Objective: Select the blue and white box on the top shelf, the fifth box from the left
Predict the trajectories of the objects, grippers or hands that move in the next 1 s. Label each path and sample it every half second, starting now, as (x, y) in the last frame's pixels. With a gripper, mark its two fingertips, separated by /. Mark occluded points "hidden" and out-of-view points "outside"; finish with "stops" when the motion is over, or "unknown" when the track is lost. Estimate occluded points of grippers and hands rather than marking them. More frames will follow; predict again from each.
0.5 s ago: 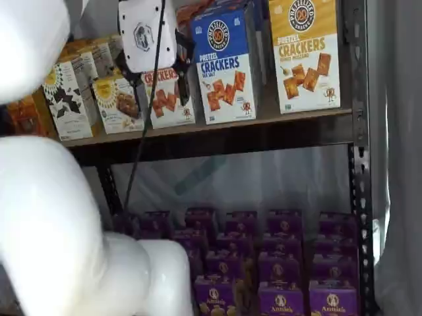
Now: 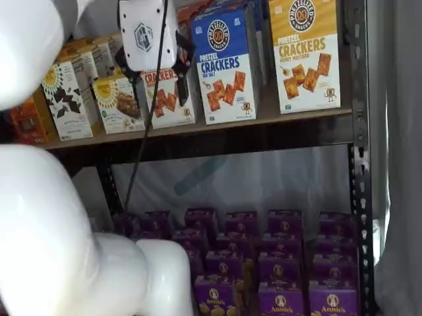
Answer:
robot gripper: (140, 110)/(183, 106) (154, 90)/(194, 82) (166, 63)/(206, 55)

